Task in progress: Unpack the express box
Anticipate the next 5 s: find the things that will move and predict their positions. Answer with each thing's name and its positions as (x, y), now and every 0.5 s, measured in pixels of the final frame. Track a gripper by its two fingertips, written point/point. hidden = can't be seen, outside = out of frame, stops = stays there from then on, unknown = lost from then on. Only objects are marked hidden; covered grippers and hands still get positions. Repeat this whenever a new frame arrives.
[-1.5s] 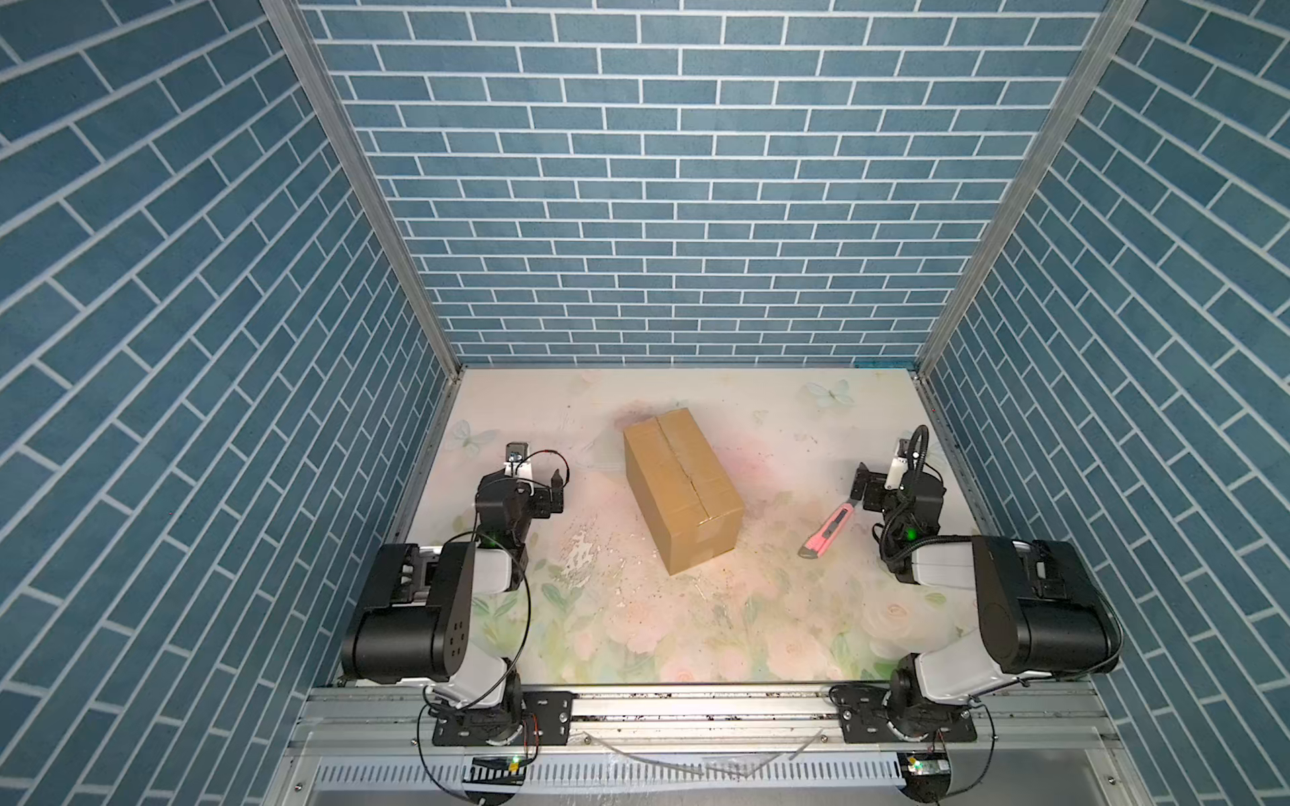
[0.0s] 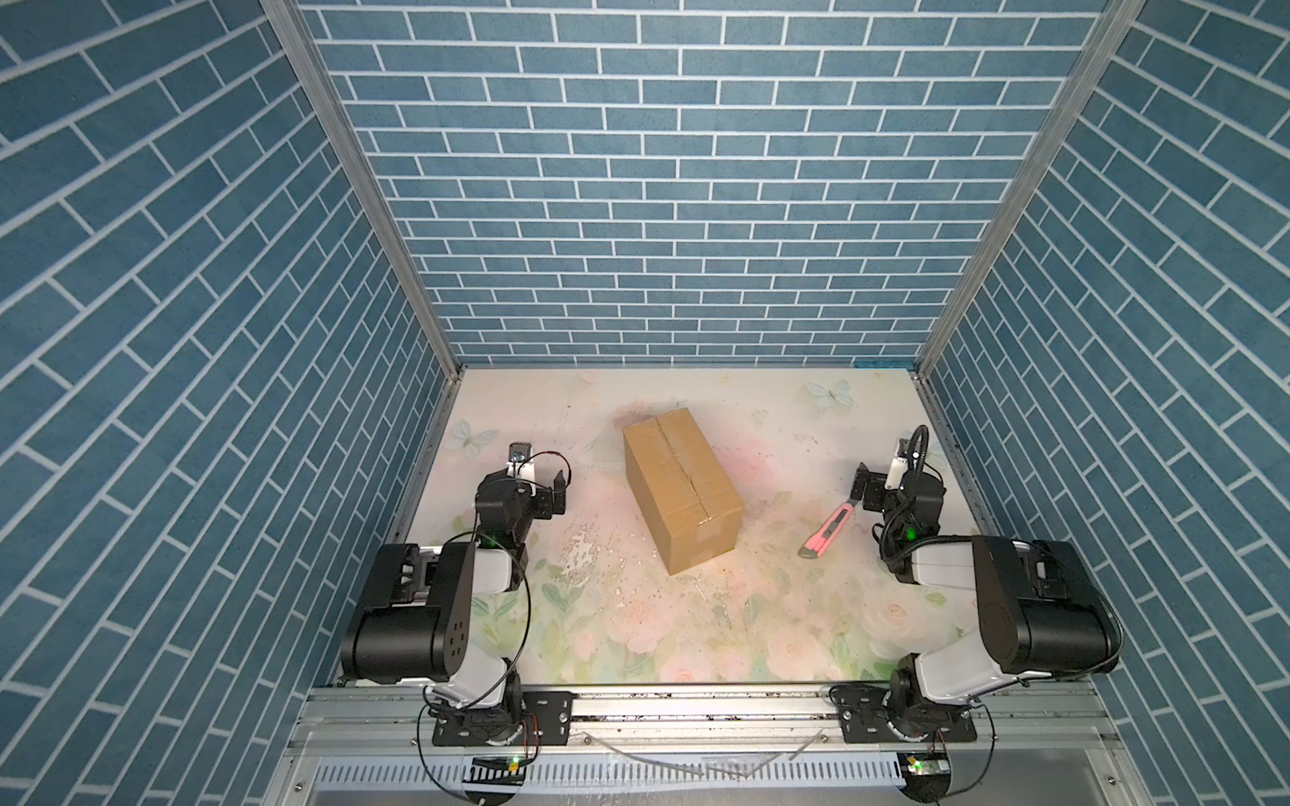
brown cardboard box: (681, 490) (681, 490) (681, 490) (681, 490) (681, 490) (681, 490) (683, 508) (675, 532) (664, 526) (657, 518) (657, 518)
robot's left gripper: (513, 470)/(561, 474) (486, 463)/(537, 457) (481, 453)/(525, 430) (558, 412)/(579, 402) (618, 400)/(629, 396) (641, 407)/(651, 403) (641, 430)/(651, 427) (627, 453)/(637, 450) (614, 445)/(624, 441) (602, 438)/(614, 433) (565, 434)/(586, 424)
robot's right gripper: (863, 466)/(913, 473) (876, 456)/(928, 468) (877, 474)/(926, 497) (824, 519)/(824, 519) (769, 531)/(769, 531) (748, 524)/(748, 524) (749, 530)/(749, 530) (750, 532)/(750, 532) (737, 524)/(737, 524) (734, 509)/(745, 512) (797, 499)/(835, 512)

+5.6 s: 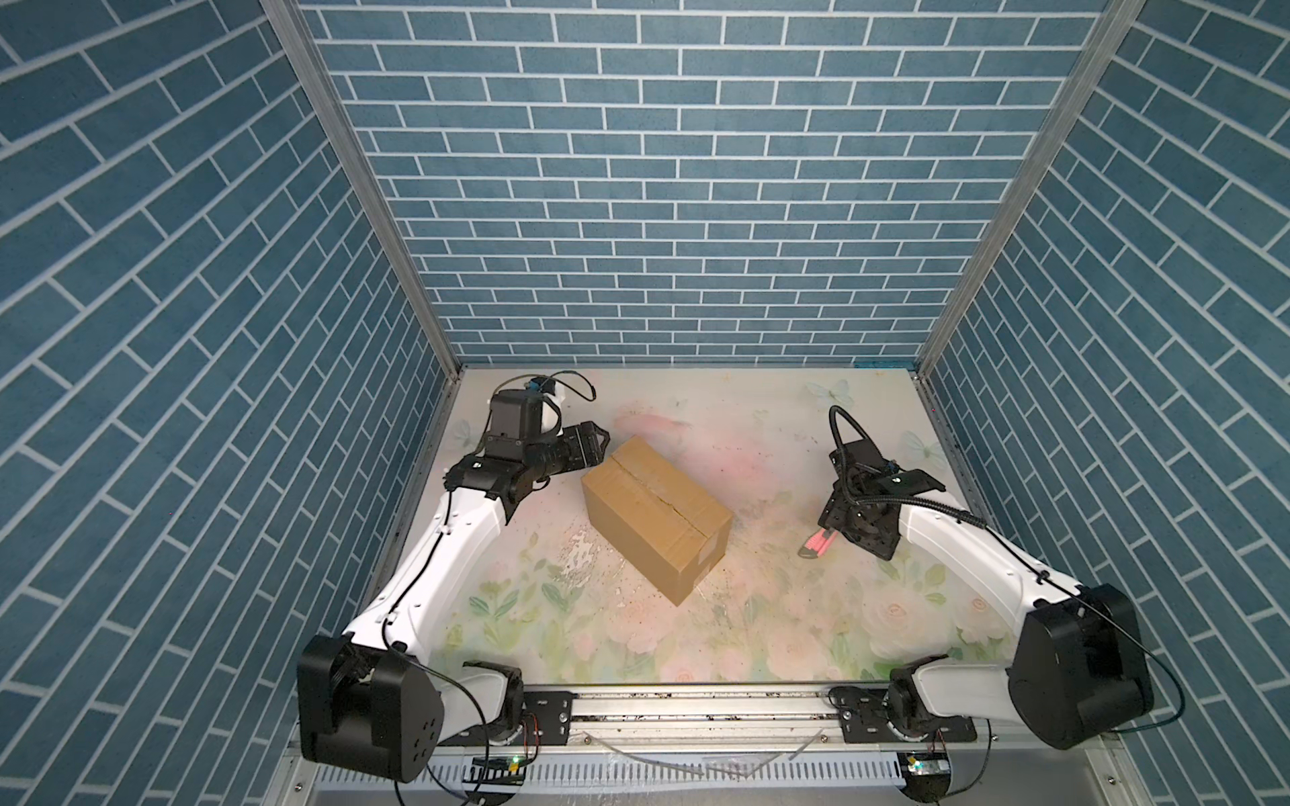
pink utility knife: (828, 530) (828, 530) (828, 530) (828, 530) (829, 532) (830, 535) (831, 510) (821, 482) (810, 477) stops
robot's left gripper: (574, 444)/(608, 436) (586, 451)/(622, 446) (585, 451)/(621, 446) (585, 451)/(621, 446) (585, 451)/(621, 446) (589, 445)/(626, 440) (649, 436)/(686, 434) (724, 452)/(756, 449) (759, 447)/(783, 443) (777, 448)/(797, 445) (791, 453)/(806, 450)
robot's right gripper: (833, 521)/(872, 542) (816, 521)/(850, 540) (813, 522)/(843, 539) (814, 527)/(840, 540) (822, 532)/(836, 538) (823, 534)/(837, 539) (825, 513)/(839, 515) (818, 486)/(833, 487) (799, 485)/(813, 485) stops

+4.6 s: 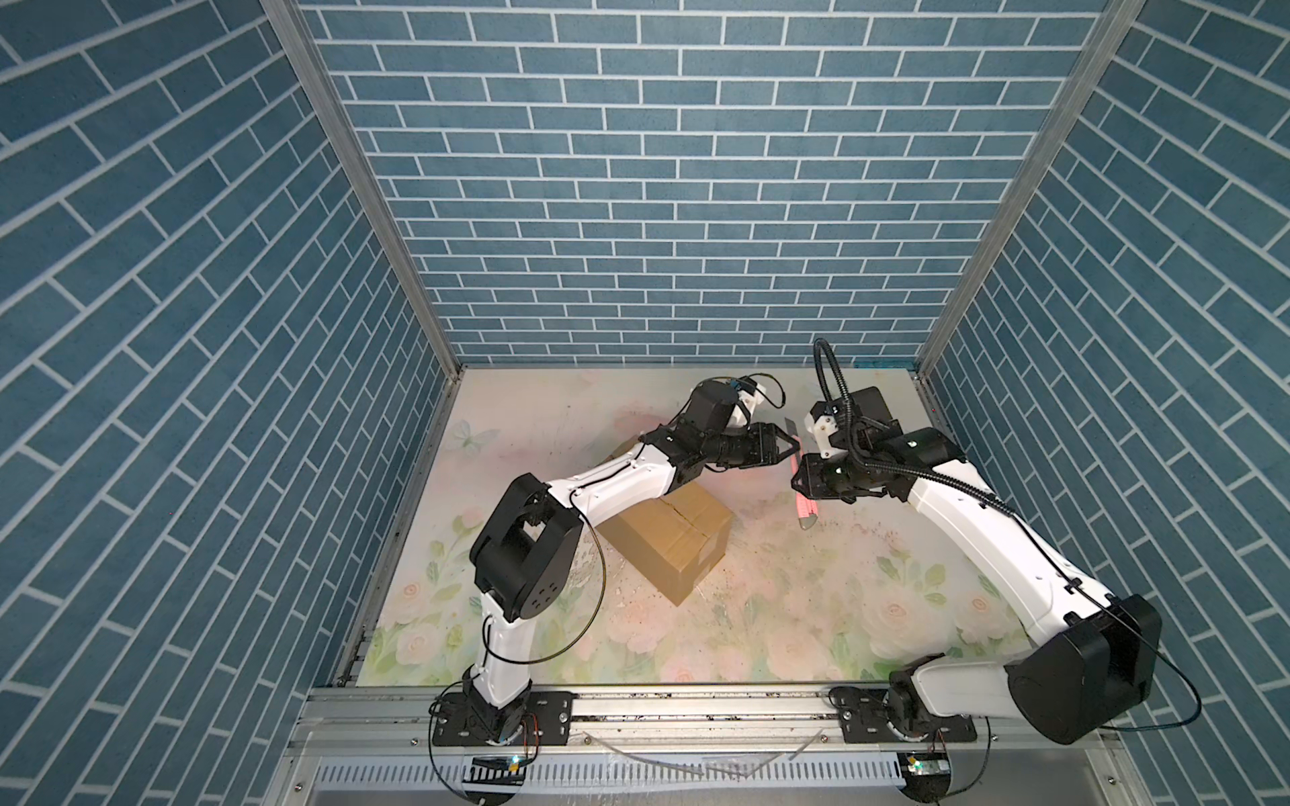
pink utility knife: (800, 476) (799, 475) (799, 474) (798, 472) (799, 467) (804, 457) (814, 445) stops
robot's left gripper: (780, 449)/(799, 446) (792, 453)/(806, 450) (800, 447)/(806, 446) (805, 443)/(809, 442) (802, 438)/(806, 437) (805, 429)/(808, 427) (812, 413)/(815, 411) (818, 412)/(820, 410) (822, 408)/(824, 406) (821, 407)/(823, 406) (809, 413)/(815, 408)
robot's right gripper: (794, 484)/(807, 483) (792, 484)/(806, 483) (791, 483)/(805, 483) (793, 480)/(806, 480) (806, 459)/(831, 461) (816, 446)/(828, 452) (810, 438)/(818, 443) stops

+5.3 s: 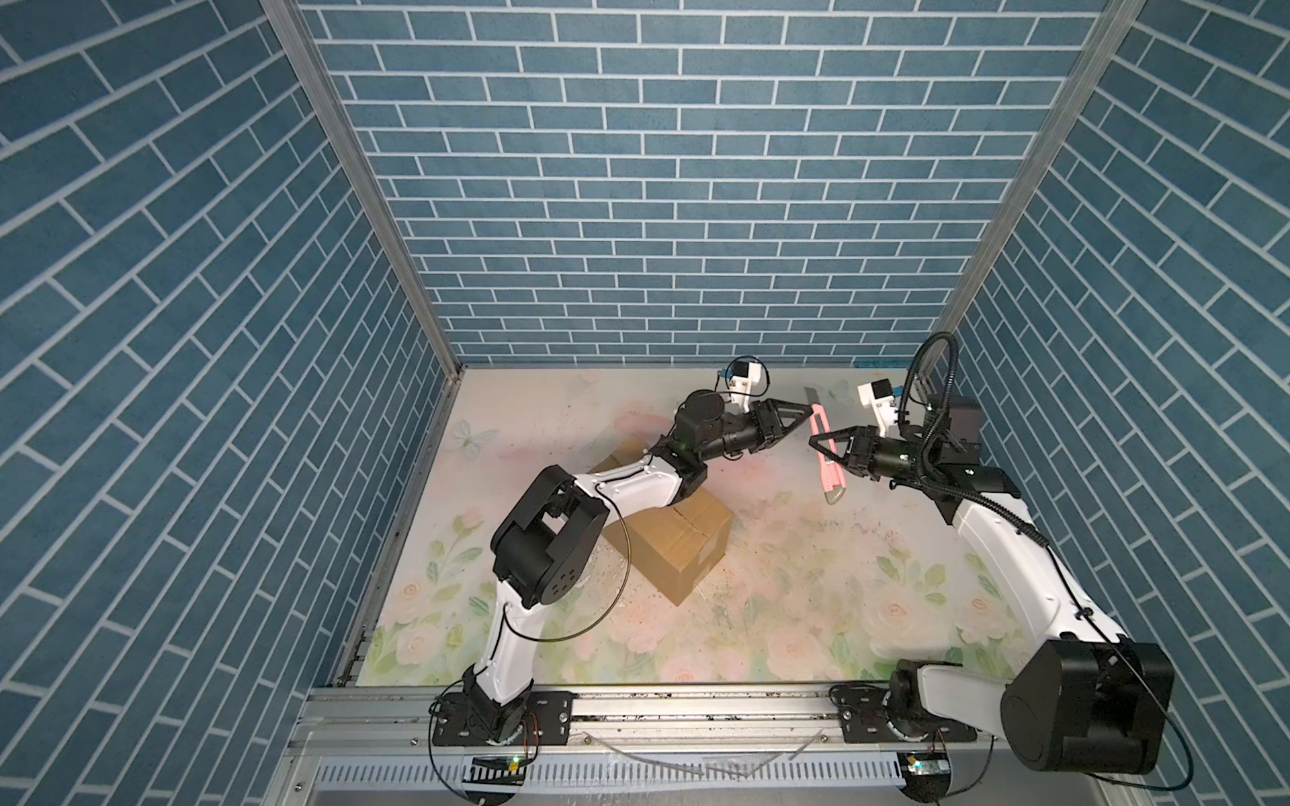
pink utility knife: (824, 447) (841, 457) (838, 502) (784, 526) (761, 525) (741, 521) (737, 505) (768, 494) (759, 514) (736, 511) (760, 494)
robot's left gripper: (803, 415)/(810, 409) (762, 399)/(777, 393) (638, 405)/(675, 402) (588, 448)/(634, 447) (578, 447)/(626, 449) (582, 453)/(629, 454) (582, 456)/(629, 456) (573, 438)/(623, 442) (578, 458)/(626, 462) (579, 475)/(626, 475) (577, 472)/(625, 471)
robot's right gripper: (811, 441)/(813, 442) (826, 450)/(829, 452) (828, 492)/(833, 494) (776, 514)/(783, 516) (747, 523)/(753, 525) (730, 509)/(736, 512) (725, 495)/(731, 497) (762, 478)/(768, 480) (755, 512)/(762, 513) (722, 499)/(728, 500) (748, 488)/(754, 490)

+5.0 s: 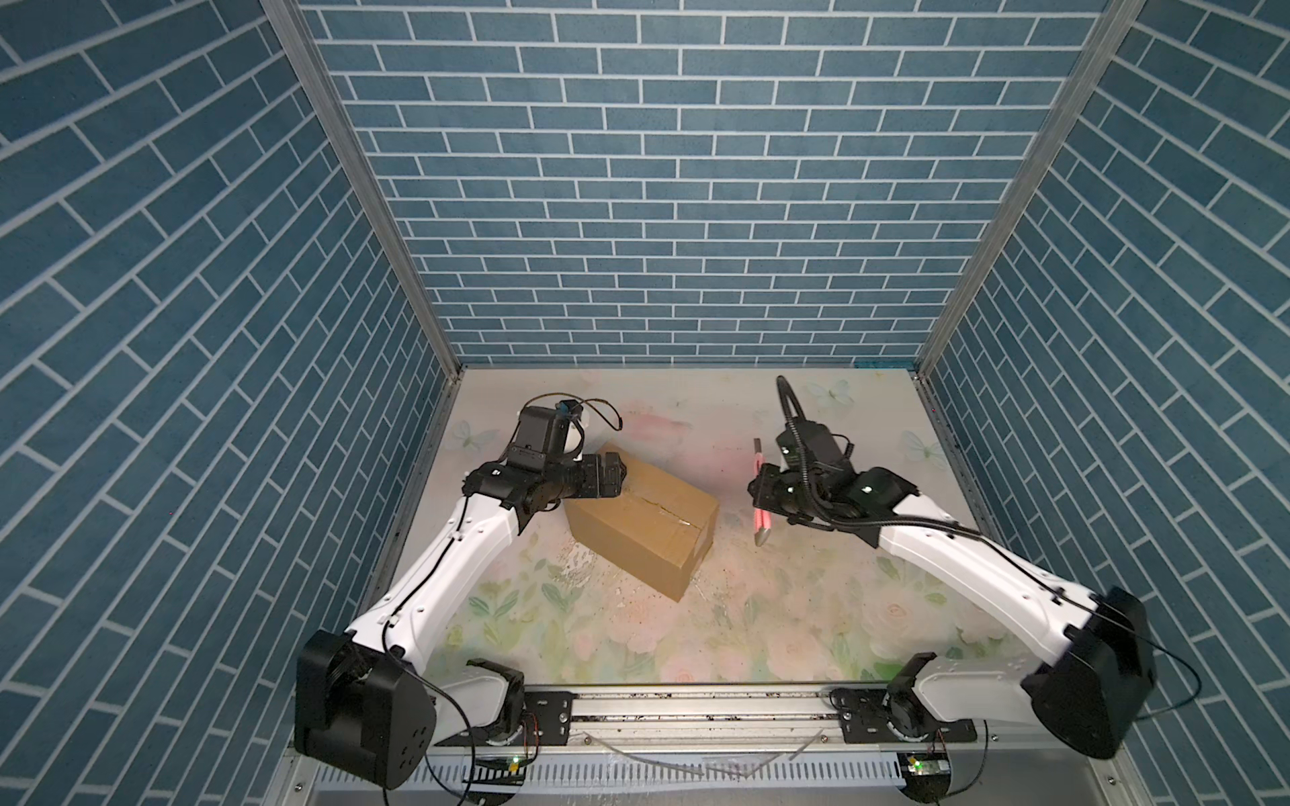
pink utility knife: (760, 494) (761, 545) (751, 567) (744, 572) (742, 574) (738, 576) (732, 574) stops
robot's left gripper: (577, 472)/(625, 471) (574, 467)/(622, 466) (570, 469)/(619, 466) (570, 474)/(618, 470) (570, 474)/(619, 469) (572, 473)/(620, 468) (575, 473)/(623, 468) (580, 469)/(628, 464) (584, 456)/(633, 452) (566, 497)/(618, 491) (605, 545)/(651, 528)
robot's right gripper: (748, 488)/(754, 490) (749, 548)/(753, 550) (734, 566)/(738, 567) (728, 567)/(731, 568) (726, 570)/(729, 572) (722, 570)/(725, 571) (716, 569)/(719, 570) stops

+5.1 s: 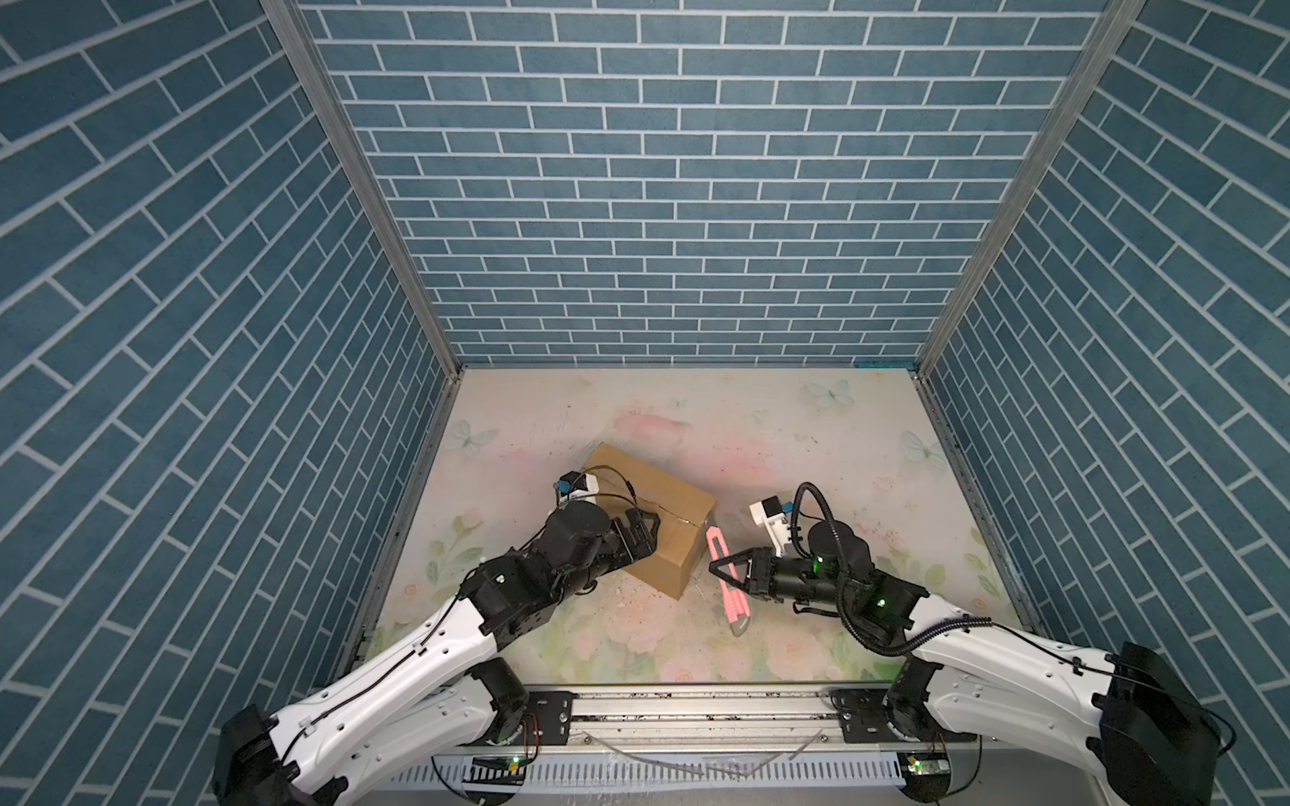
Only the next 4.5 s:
brown cardboard box: (641, 520) (647, 508) (652, 500) (656, 493) (663, 489) (668, 488) (674, 488) stops
robot's left gripper: (614, 538)/(658, 520) (629, 530)/(668, 508) (635, 528)/(673, 506) (636, 527)/(675, 505) (638, 526)/(677, 505) (642, 527)/(681, 506) (644, 523)/(684, 503) stops

